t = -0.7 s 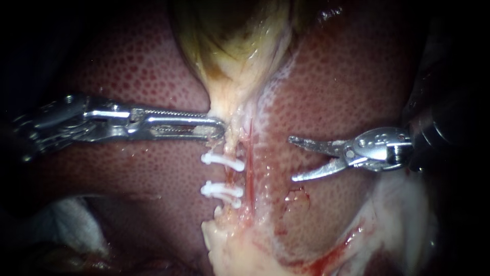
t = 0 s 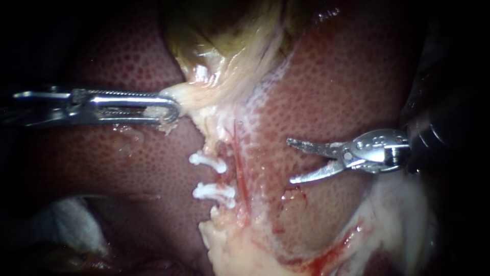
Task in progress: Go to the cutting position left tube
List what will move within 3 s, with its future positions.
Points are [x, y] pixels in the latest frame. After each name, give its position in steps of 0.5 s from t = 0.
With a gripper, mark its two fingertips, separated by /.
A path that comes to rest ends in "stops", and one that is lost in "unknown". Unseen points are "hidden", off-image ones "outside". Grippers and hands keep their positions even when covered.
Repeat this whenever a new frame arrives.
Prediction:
right gripper: [287, 142]/[290, 180] [262, 156]/[263, 195] [225, 167]/[220, 201] [203, 168]/[196, 199] [188, 169]/[184, 202] [177, 171]/[175, 204] [174, 171]/[171, 202]

